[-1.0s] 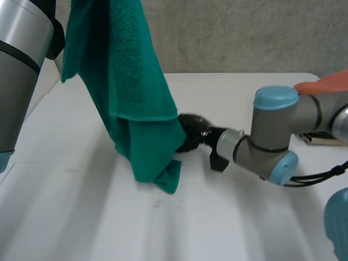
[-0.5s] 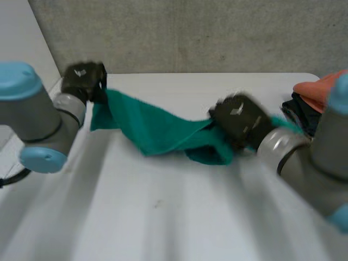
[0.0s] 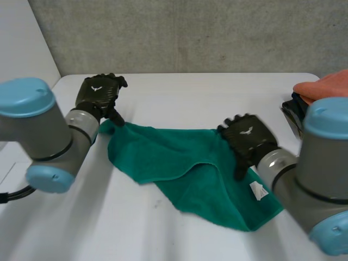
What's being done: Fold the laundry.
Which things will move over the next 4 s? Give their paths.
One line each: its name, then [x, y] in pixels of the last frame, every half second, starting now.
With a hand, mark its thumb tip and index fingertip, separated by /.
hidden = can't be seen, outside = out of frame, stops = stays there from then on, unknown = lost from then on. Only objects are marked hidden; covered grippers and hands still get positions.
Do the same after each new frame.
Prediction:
green towel: [196, 171] [196, 171] [196, 171] [196, 171] [196, 171] [197, 171] [198, 171] [169, 141] [188, 152]
left robot hand: [122, 124]/[126, 85] [127, 169]/[136, 137] [136, 175]/[144, 149] [135, 175]/[144, 153] [137, 181]/[149, 146] [138, 167]/[145, 146] [131, 129]/[136, 115] [110, 86]/[115, 68] [103, 154]/[109, 140]
right robot hand: [238, 177]/[220, 129] [261, 198]/[244, 150] [260, 203]/[243, 155] [260, 202]/[243, 154] [262, 201]/[244, 153] [261, 205]/[244, 155] [260, 206]/[245, 157] [219, 211]/[220, 167] [294, 150]/[285, 137]

